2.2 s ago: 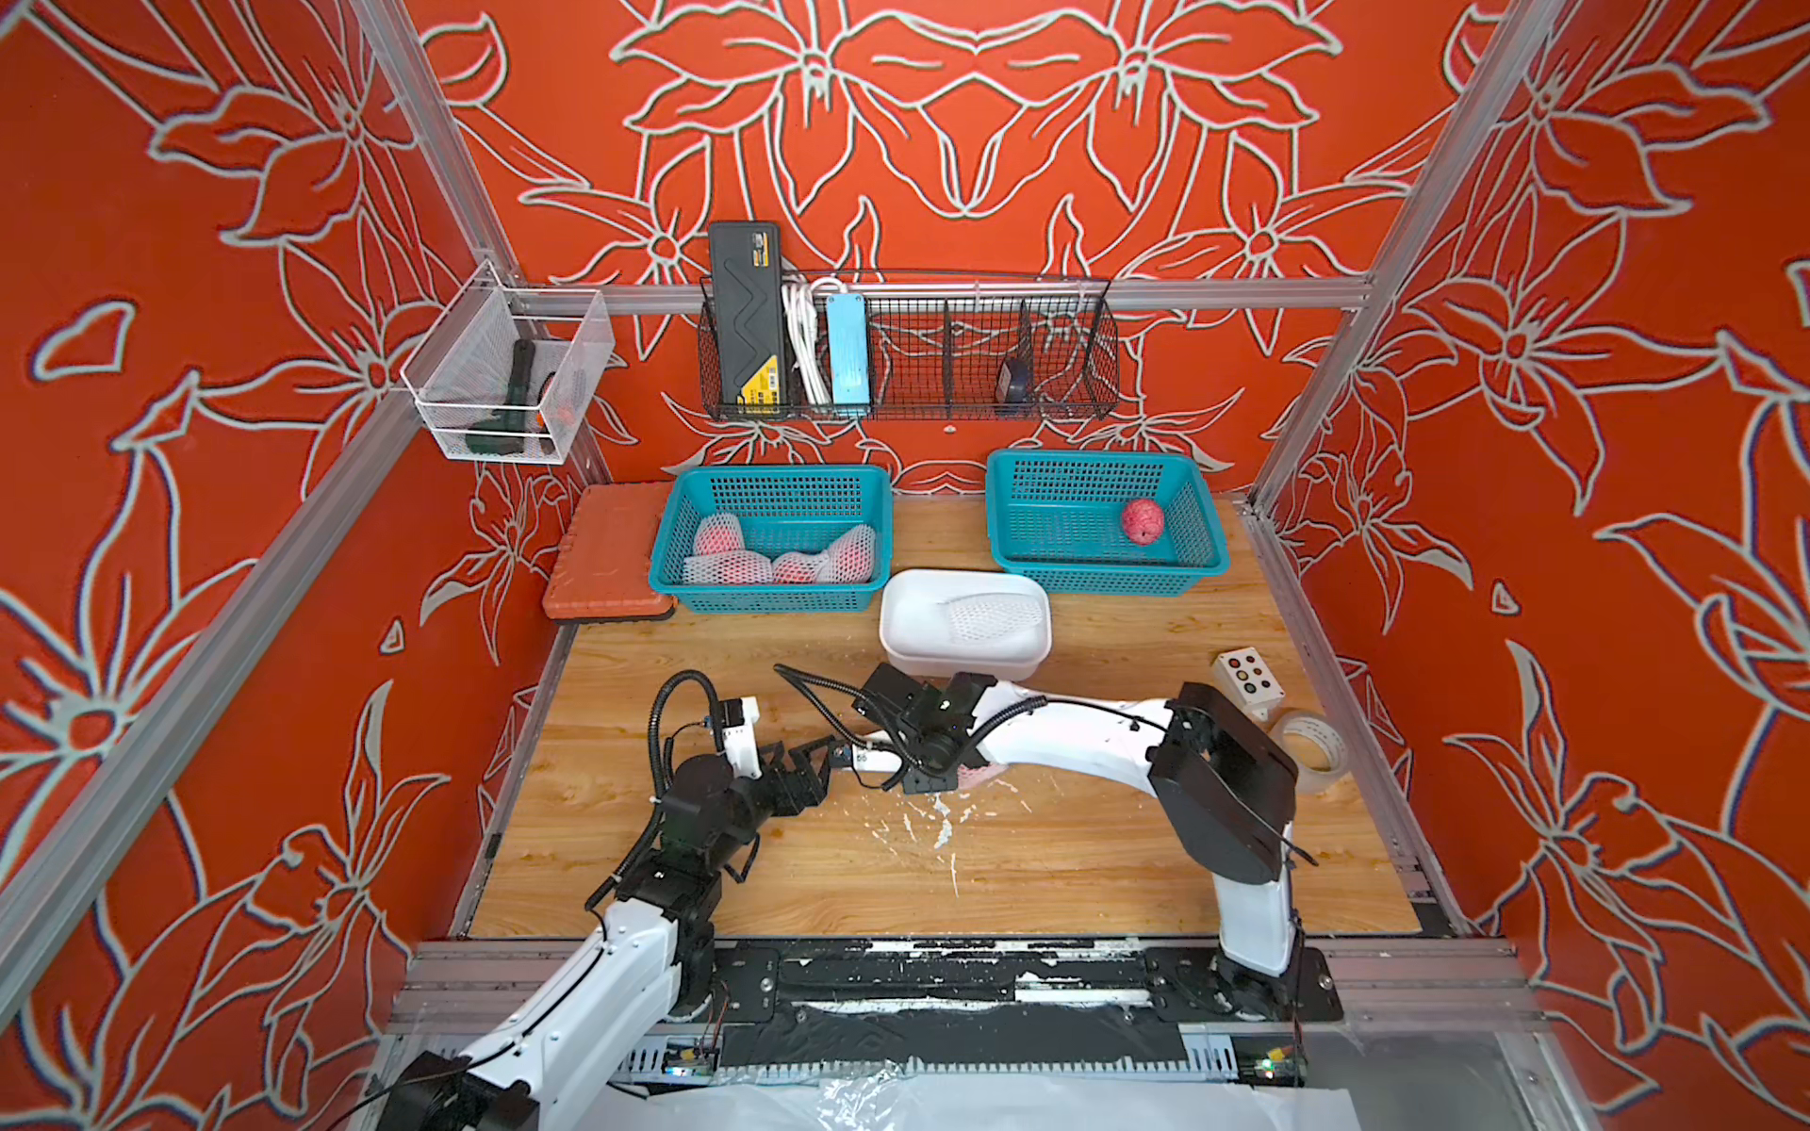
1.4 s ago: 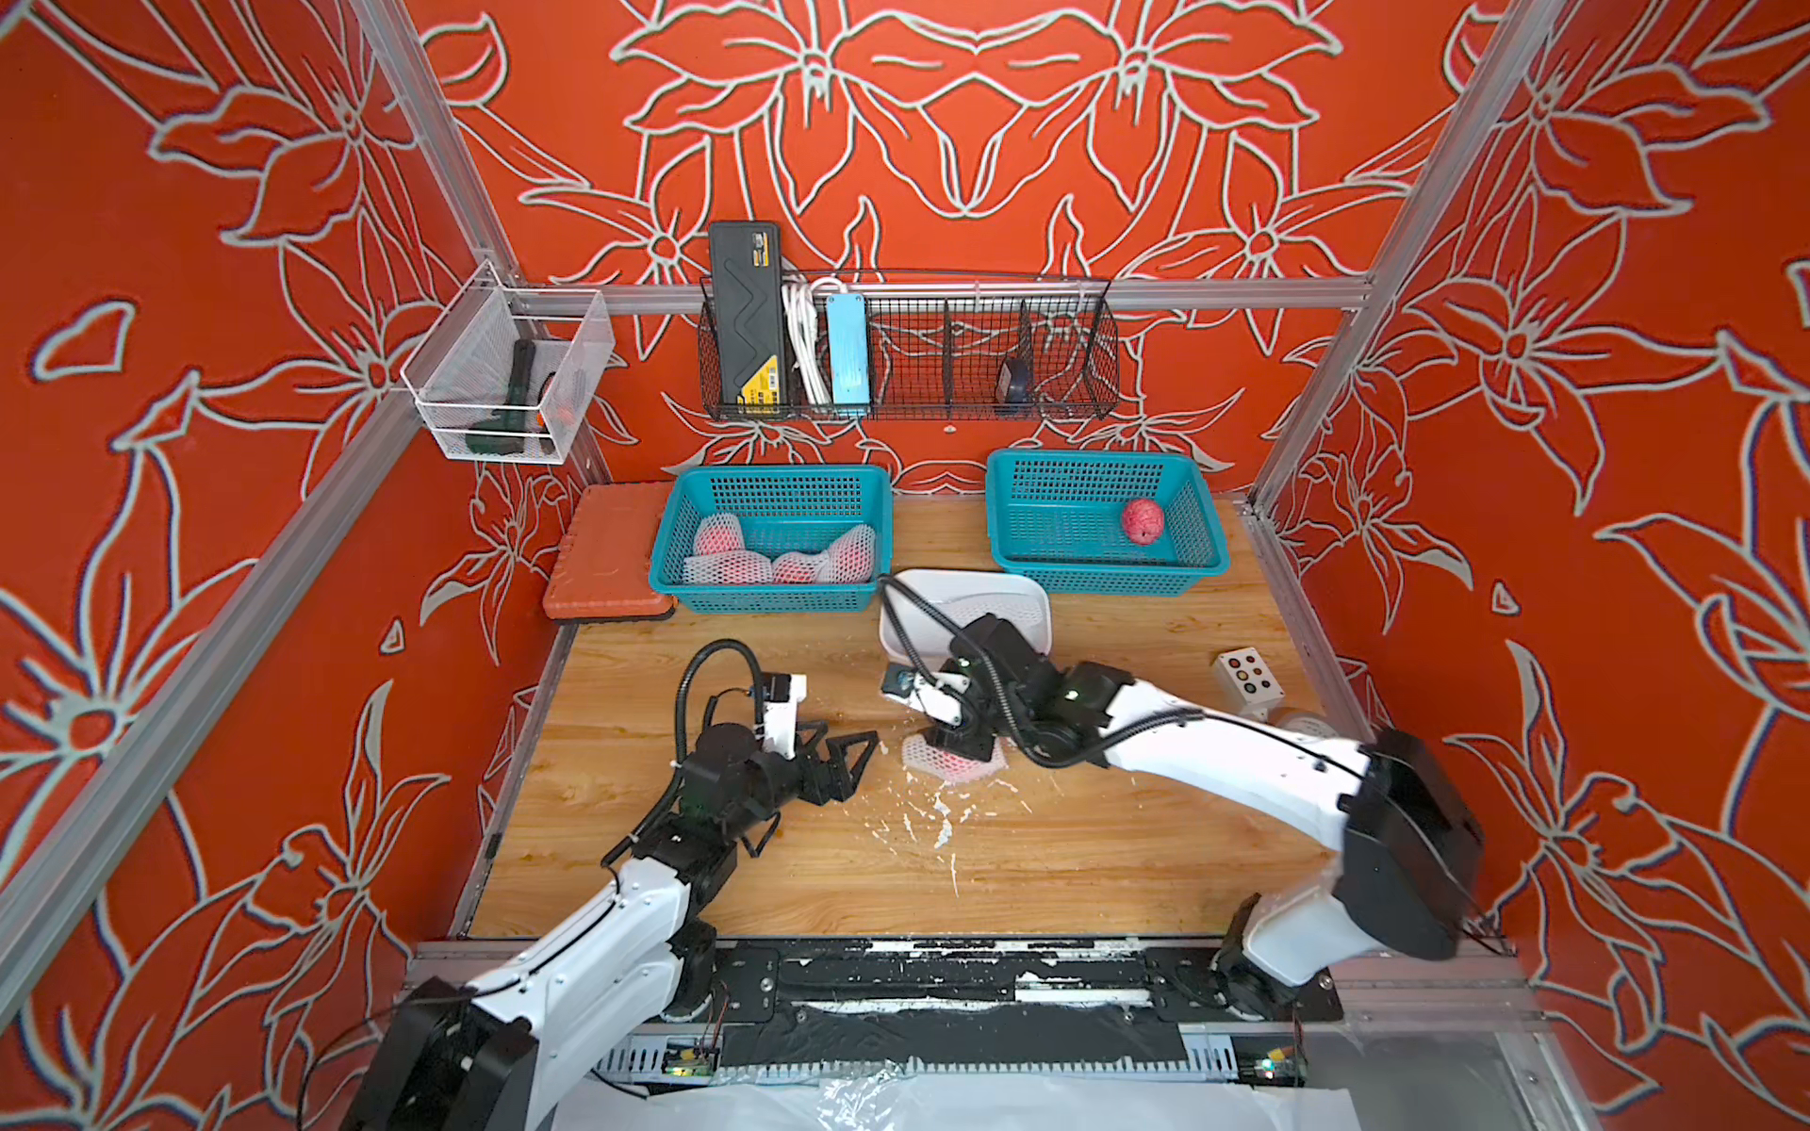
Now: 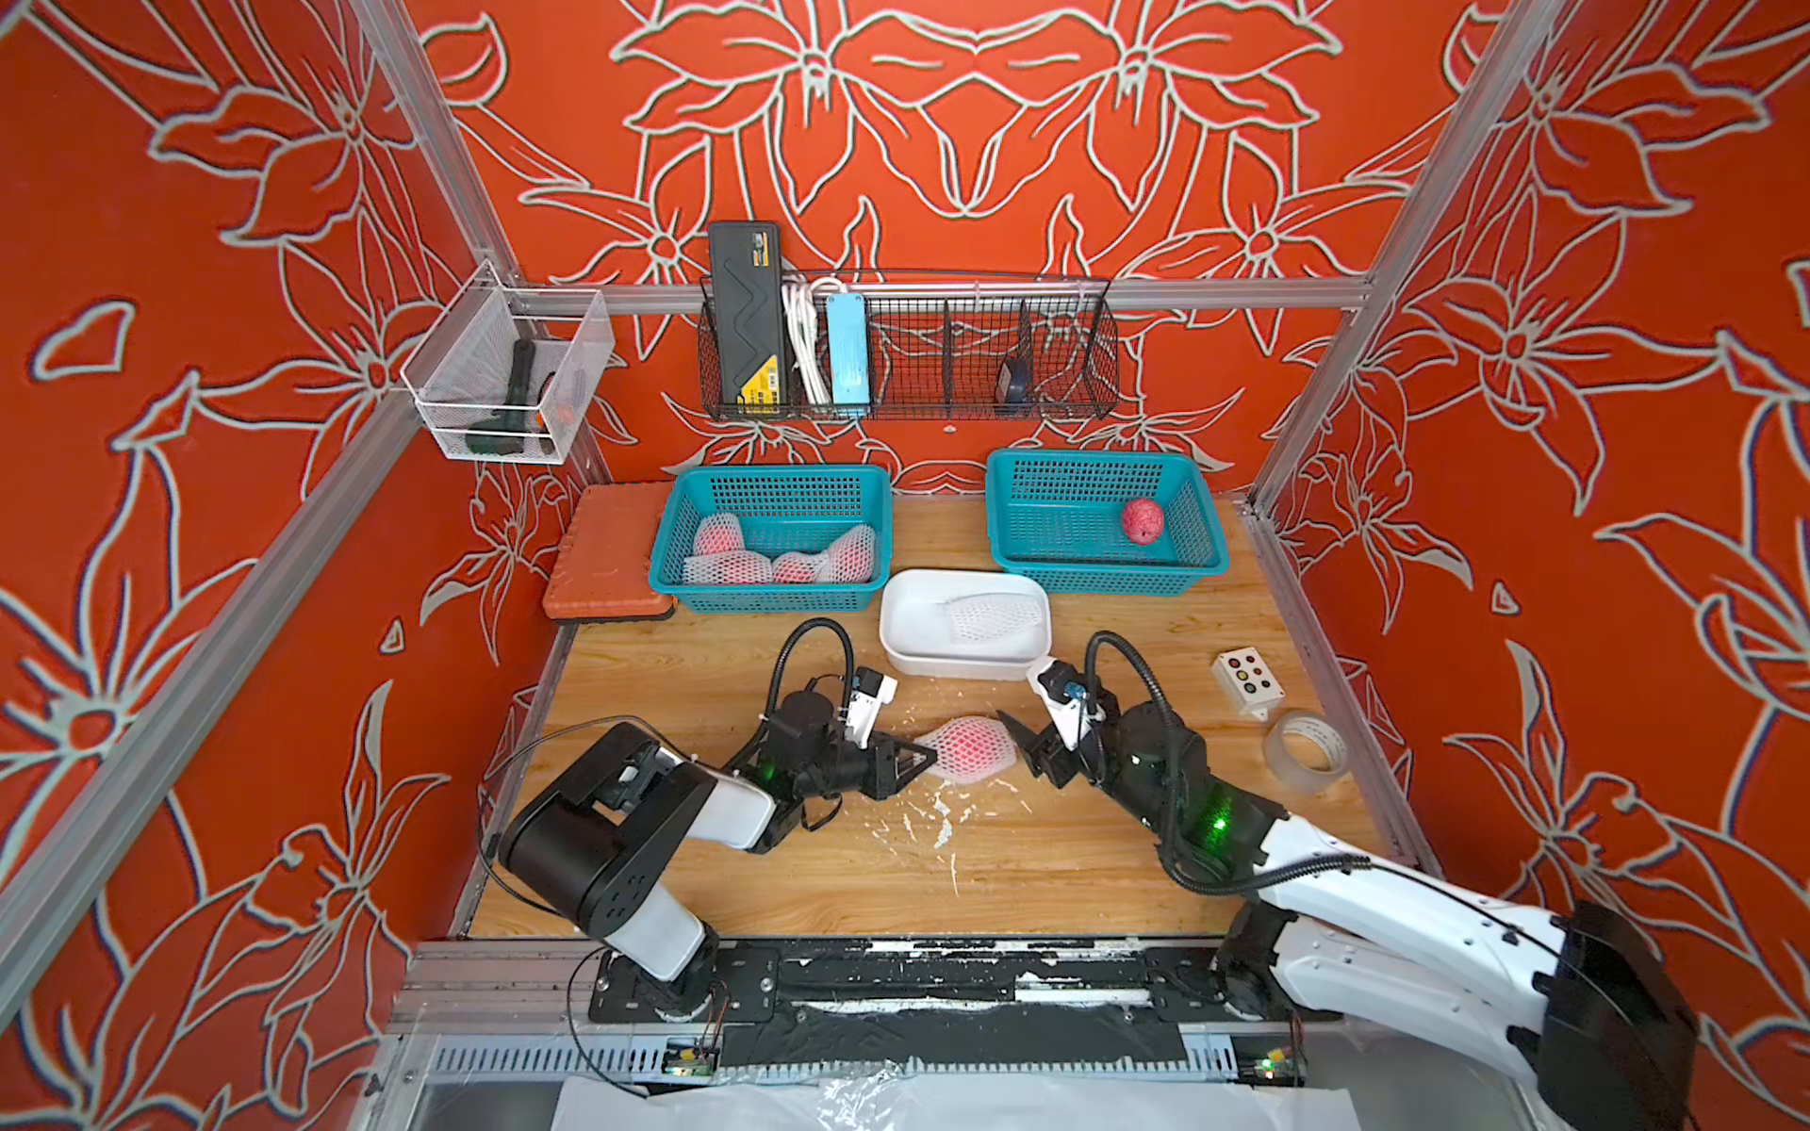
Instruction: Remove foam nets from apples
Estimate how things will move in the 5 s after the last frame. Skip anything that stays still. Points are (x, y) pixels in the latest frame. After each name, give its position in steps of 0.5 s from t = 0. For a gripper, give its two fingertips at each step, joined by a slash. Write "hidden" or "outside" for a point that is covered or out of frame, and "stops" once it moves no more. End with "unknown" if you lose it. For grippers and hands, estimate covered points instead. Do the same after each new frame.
white foam net: (967, 746) (966, 743) (963, 734) (970, 729) (979, 727) (979, 720) (982, 719) stops
left gripper: (931, 761)/(936, 749) (934, 742)/(941, 730) (952, 719)/(961, 705) (980, 714)/(989, 702) (1007, 717)/(1018, 704) (972, 736)/(994, 702) (971, 736)/(993, 703) (983, 730)/(1002, 705) (995, 724)/(1010, 707) (992, 707)/(1002, 693) (997, 698)/(1006, 684)
right gripper: (1001, 715)/(1038, 769) (1006, 713)/(1042, 769) (1019, 705)/(1051, 768) (1039, 697)/(1065, 763) (1052, 694)/(1073, 761) stops

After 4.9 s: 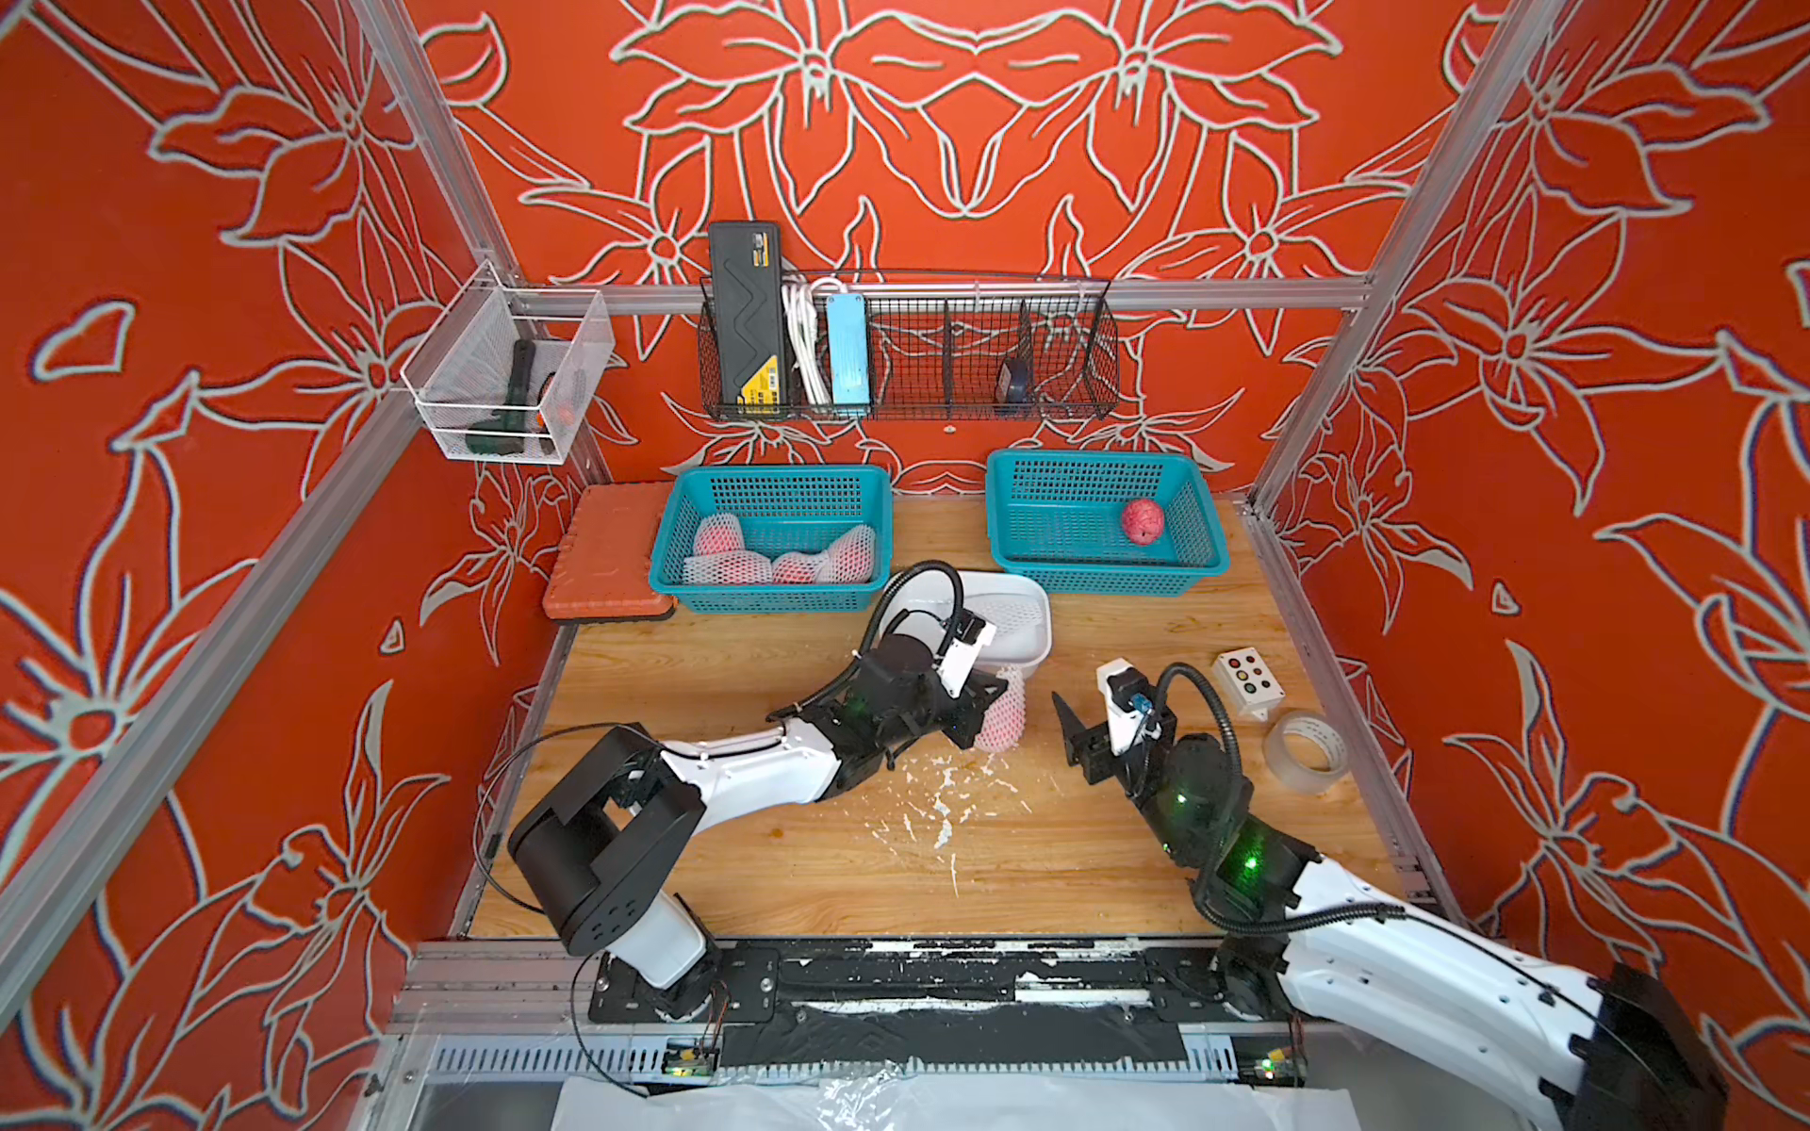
white foam net: (995, 713) (987, 721) (984, 696) (959, 546) hidden hidden hidden hidden (997, 639) stops
left gripper: (998, 696)/(1007, 681) (990, 710)/(1001, 696) (984, 679)/(993, 664) (953, 540)/(959, 526) (996, 578)/(1006, 564) (1027, 615)/(1038, 601) (1039, 641)/(1053, 618) (1041, 662)/(1060, 628) (1000, 664)/(1027, 615) (903, 760)/(935, 697) (868, 832)/(906, 763)
right gripper: (1055, 693)/(1075, 761) (1055, 693)/(1075, 761) (1055, 693)/(1075, 761) (1055, 693)/(1075, 761) (1062, 690)/(1079, 761) (1066, 690)/(1083, 761) (1066, 690)/(1083, 761) (1066, 690)/(1083, 761) (1046, 698)/(1068, 764) (991, 723)/(1024, 774) (961, 719)/(996, 754)

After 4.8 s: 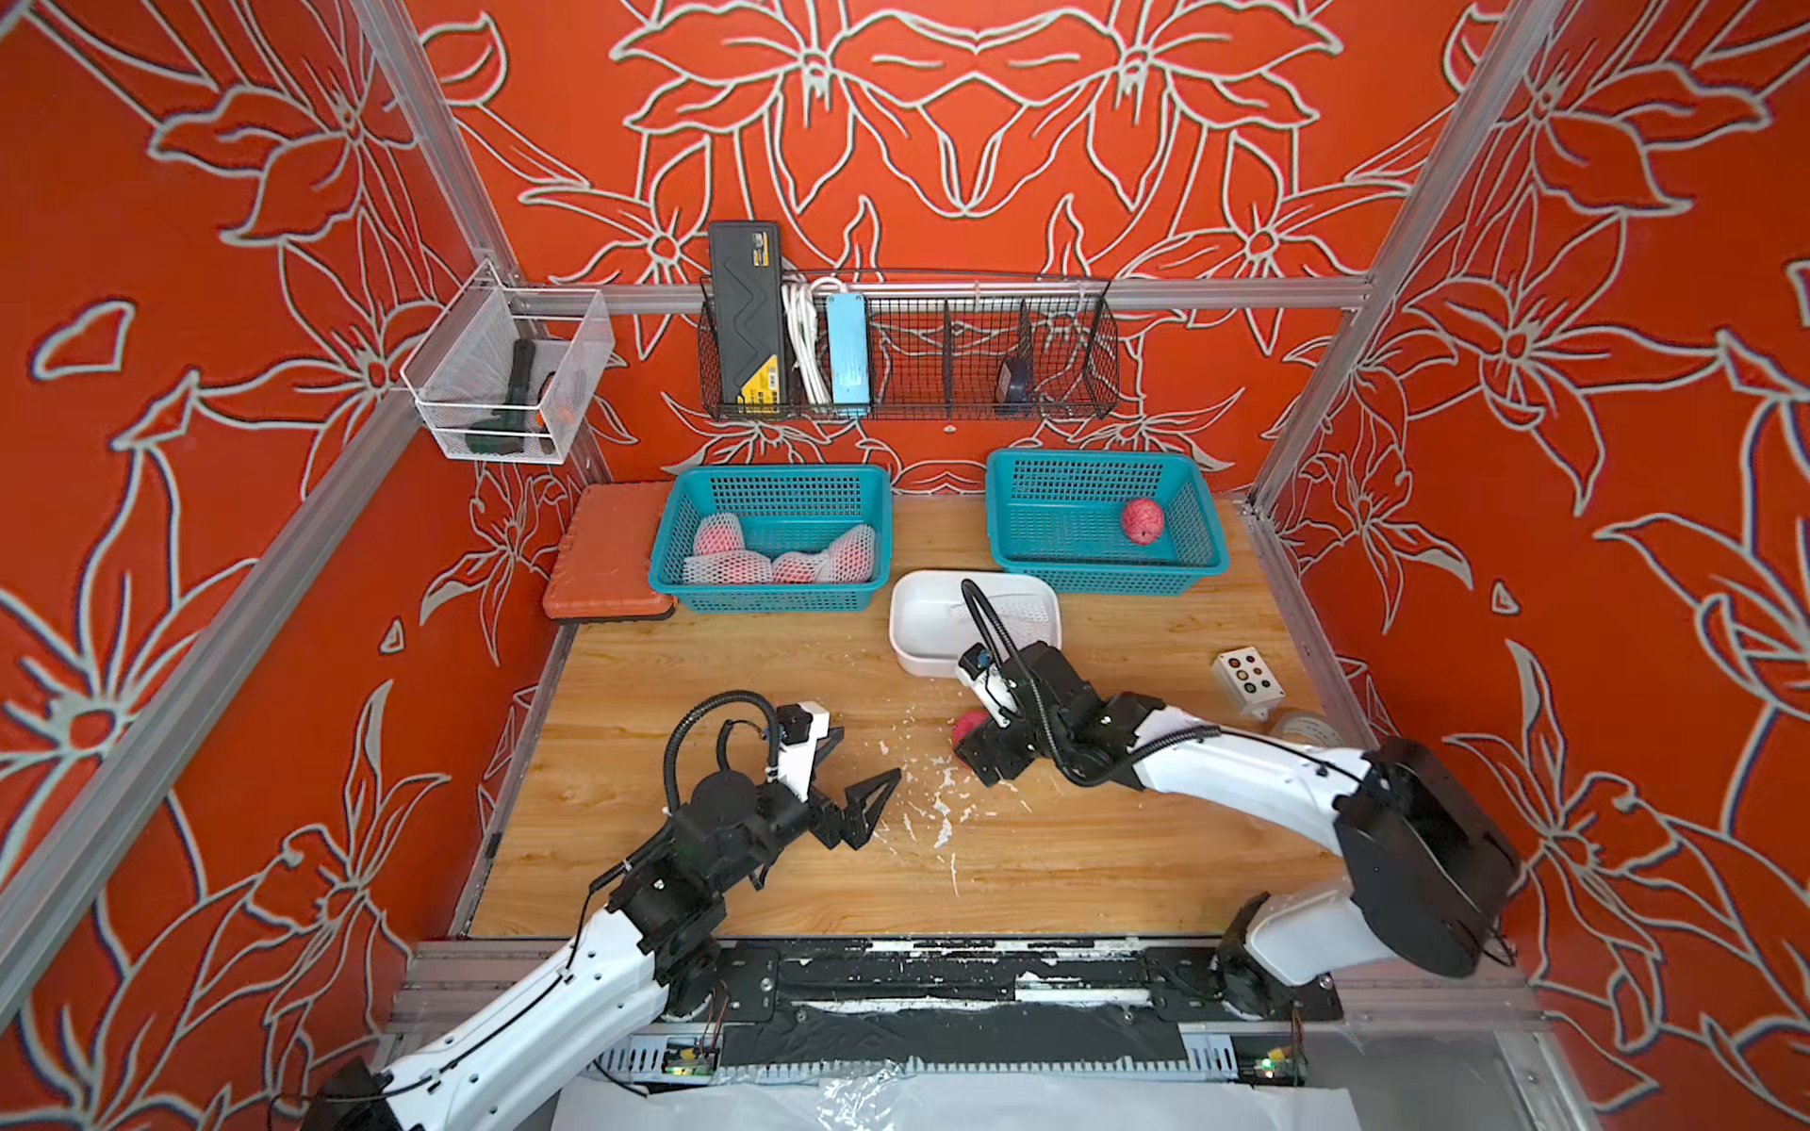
red apple: (978, 738) (987, 663) (1116, 529) (1148, 533) (1157, 537) hidden hidden (1157, 546) stops
left gripper: (863, 840)/(899, 772) (877, 820)/(916, 750) (958, 740)/(1006, 681) (983, 734)/(1029, 681) (967, 713)/(1008, 660) (912, 647)/(940, 597) (857, 582)/(873, 533) (865, 551)/(882, 517) (863, 549)/(879, 517) (858, 557)/(875, 528) (858, 566)/(874, 538)
right gripper: (956, 746)/(990, 780) (968, 678)/(1006, 714) (1094, 537)/(1114, 579) (1135, 528)/(1145, 562) (1136, 526)/(1145, 562) (1118, 526)/(1131, 571) (1101, 526)/(1117, 581) (1041, 662)/(1072, 718) (1029, 684)/(1060, 741) stops

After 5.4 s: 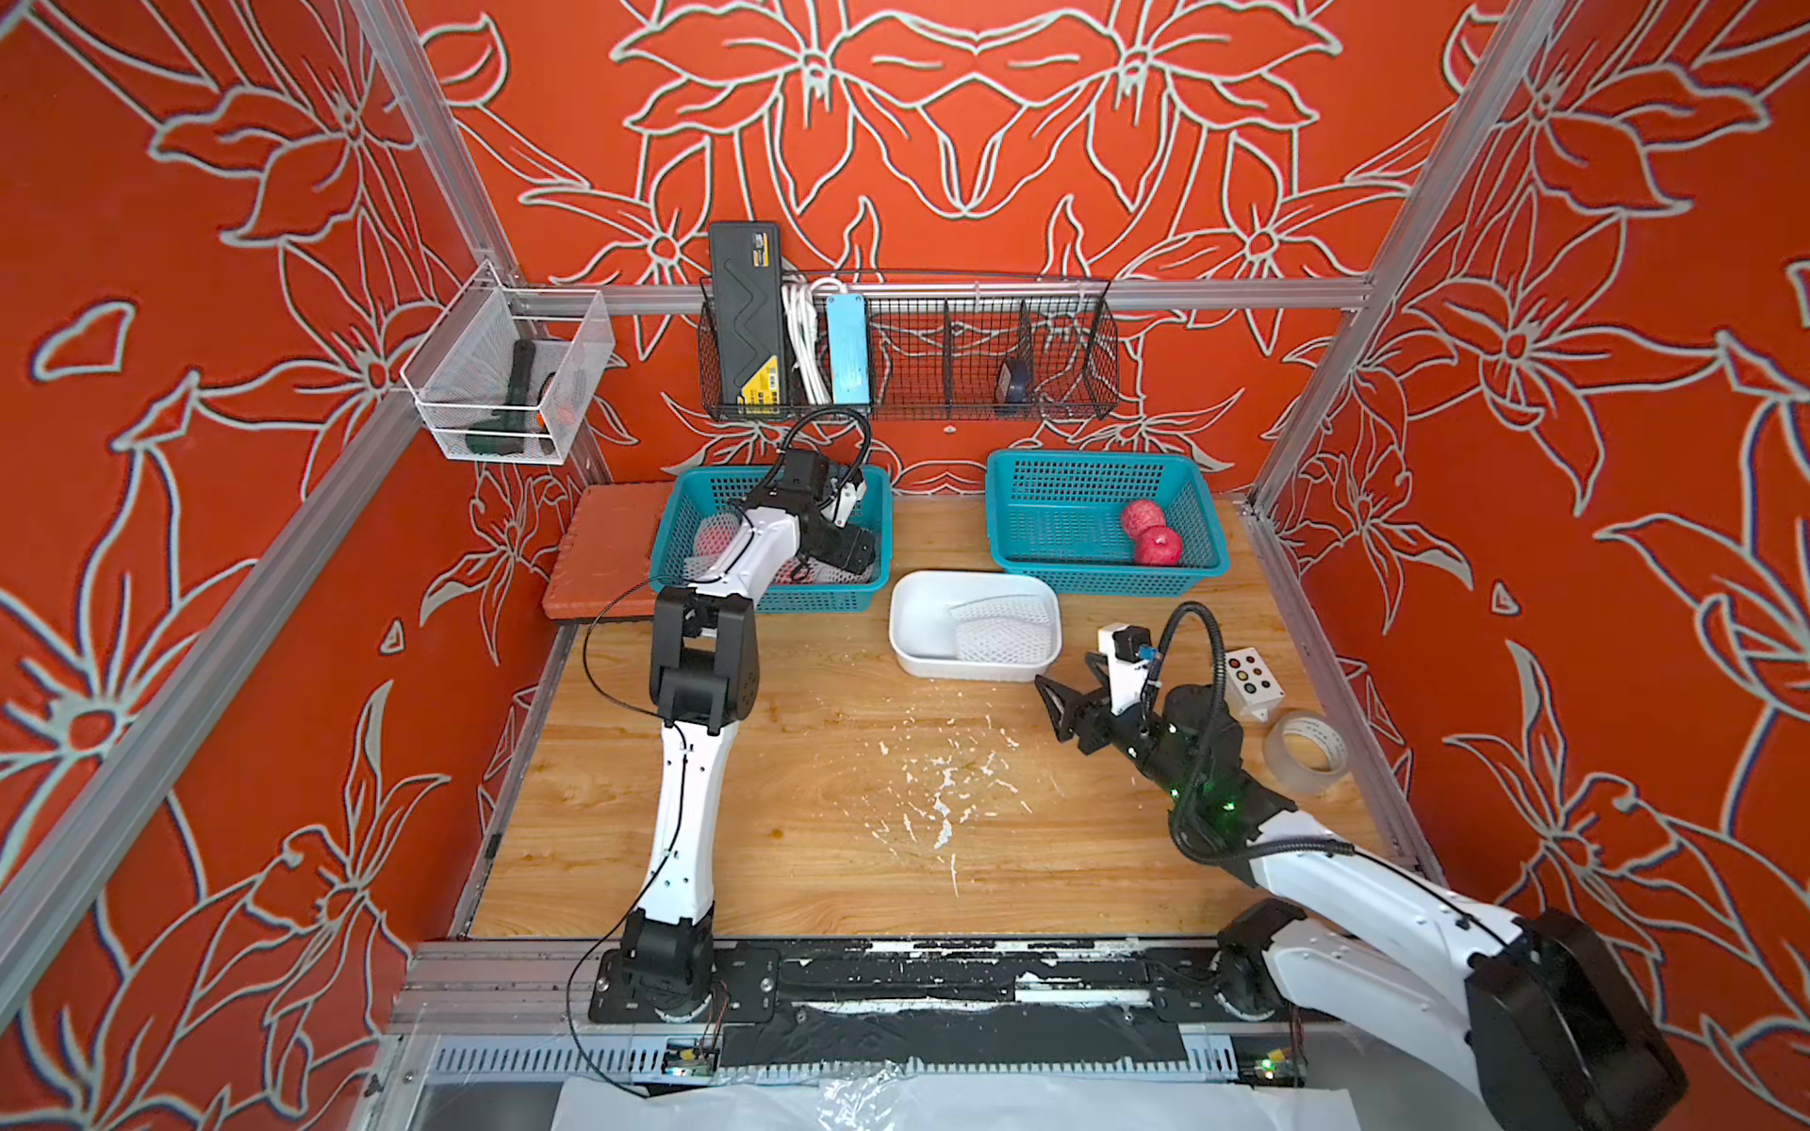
left gripper: (860, 574)/(874, 546) (860, 574)/(874, 546) (860, 576)/(874, 550) (860, 577)/(872, 556) (857, 577)/(869, 559) (853, 556)/(864, 539) (849, 536)/(860, 519) (854, 545)/(865, 525) (863, 551)/(878, 520) stops

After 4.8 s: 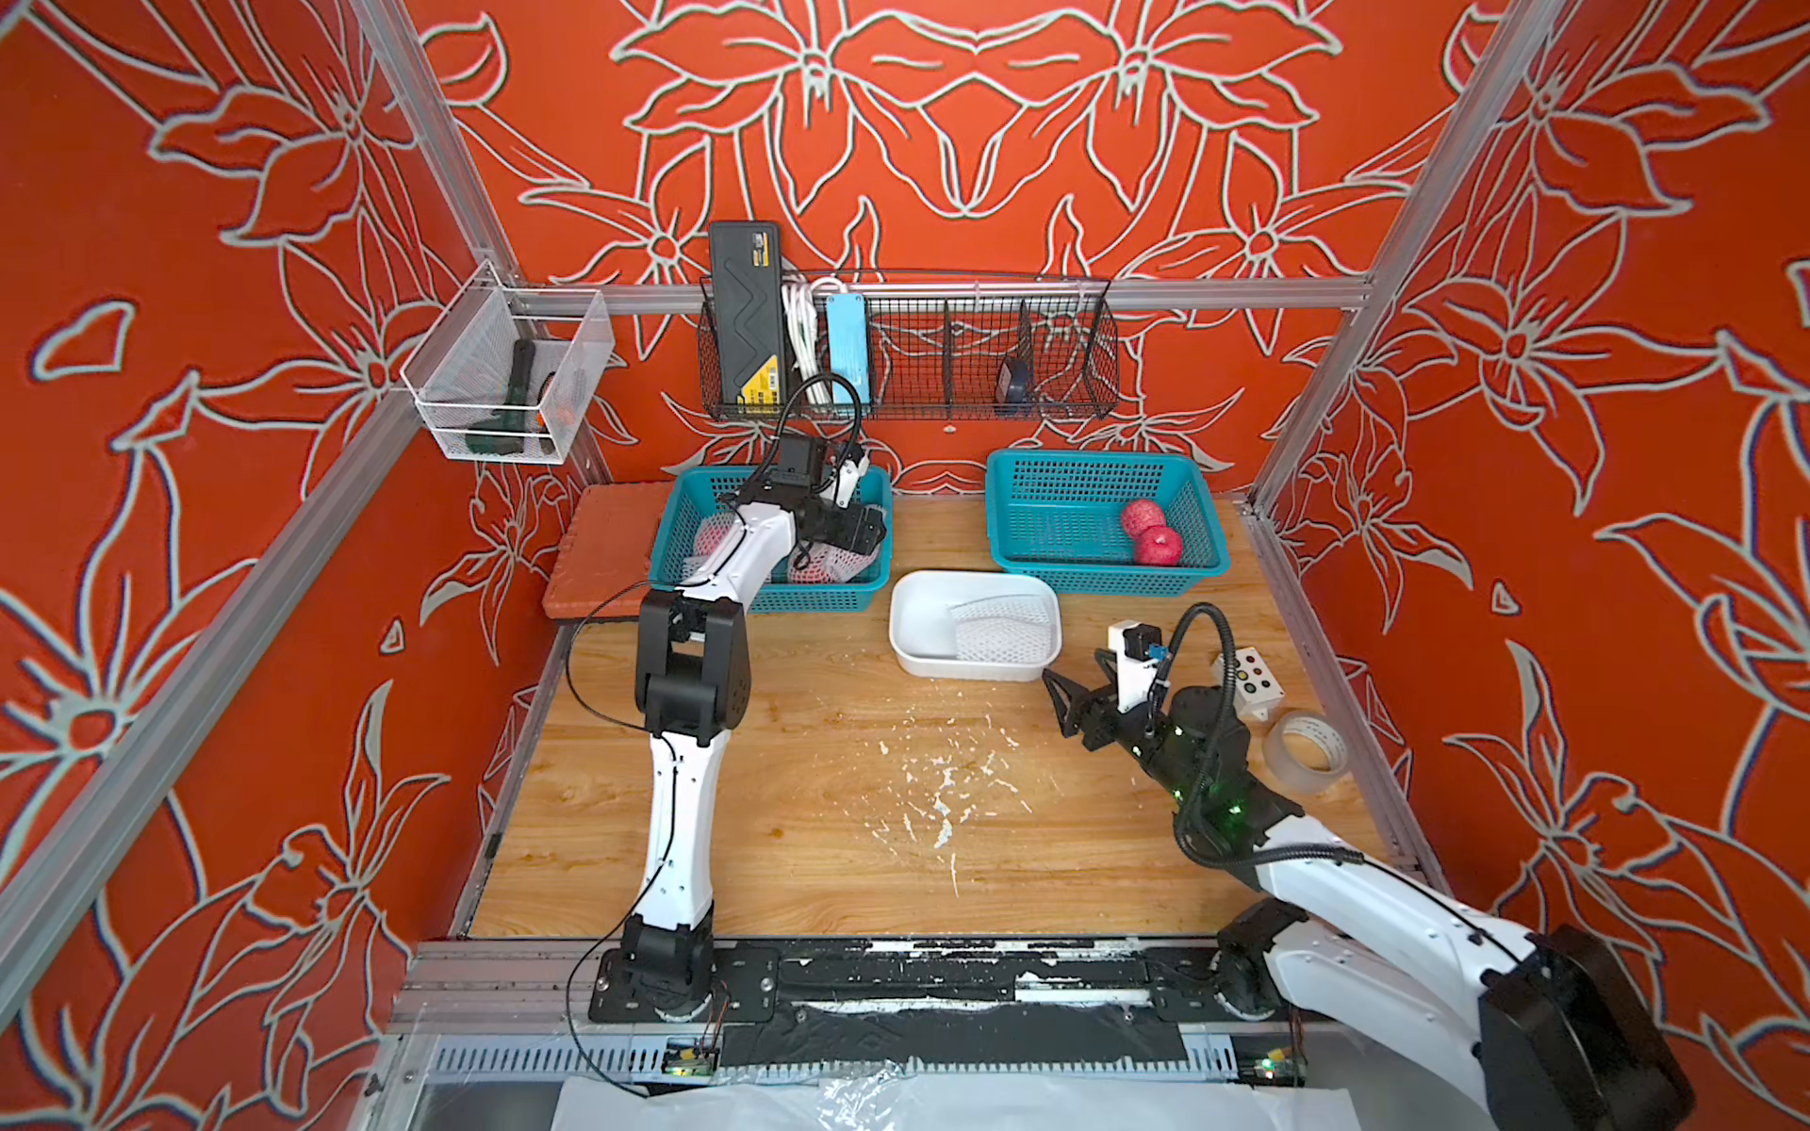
red apple: (846, 557) (847, 557) (851, 560) (854, 565) (857, 563) (857, 563) (859, 556) (888, 636) (939, 783) (976, 775) (973, 781)
white foam net: (843, 557) (843, 557) (846, 560) (849, 563) (851, 557) (851, 557) (856, 548) (888, 625) (942, 772) (976, 769) (972, 773)
left gripper: (868, 551)/(885, 517) (867, 550)/(887, 519) (863, 560)/(879, 529) (860, 560)/(877, 532) (854, 549)/(868, 532) (852, 544)/(864, 529) (851, 534)/(860, 520) (877, 619)/(885, 605) (928, 763)/(936, 749) (964, 761)/(976, 749) (956, 782)/(974, 764)
right gripper: (1044, 667)/(1066, 732) (1044, 667)/(1066, 732) (1044, 667)/(1066, 732) (1044, 667)/(1066, 732) (1044, 667)/(1066, 732) (1046, 667)/(1069, 732) (1046, 667)/(1069, 732) (1046, 667)/(1069, 732) (1041, 687)/(1072, 752) (1029, 727)/(1069, 786) (1021, 740)/(1063, 794)

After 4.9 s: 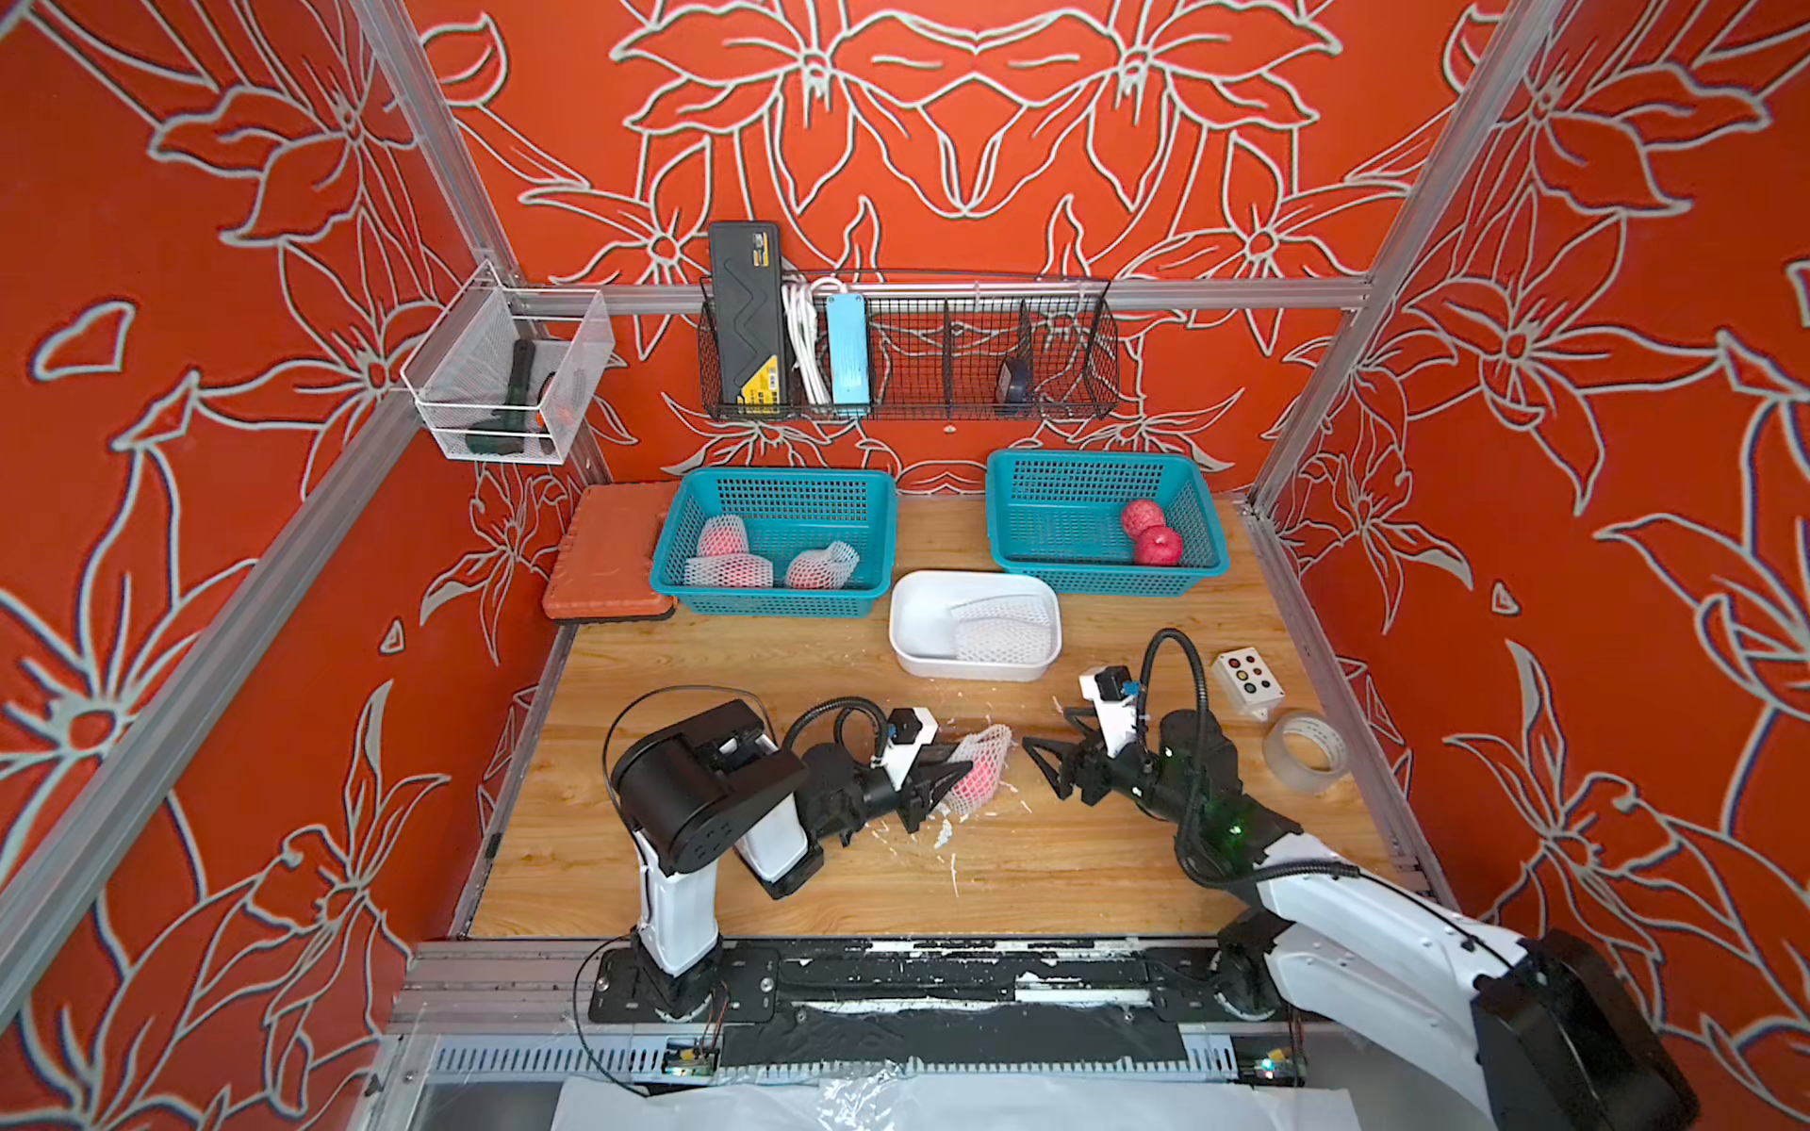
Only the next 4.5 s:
white foam net: (973, 772) (970, 778) (974, 772) (977, 770) (978, 781) (975, 781) (965, 749) (973, 746) (983, 732) (1001, 594)
left gripper: (959, 775)/(973, 761) (939, 826)/(978, 786) (954, 818)/(1002, 779) (961, 814)/(1014, 776) (968, 798)/(1009, 771) (983, 764)/(1000, 752) (971, 727)/(982, 715) (982, 726)/(993, 712) (990, 709)/(1002, 697) (998, 610)/(1010, 596)
right gripper: (1021, 741)/(1063, 795) (1021, 735)/(1063, 792) (1036, 731)/(1074, 794) (1044, 729)/(1080, 795) (1047, 726)/(1081, 792) (1050, 724)/(1083, 789) (1055, 721)/(1086, 786) stops

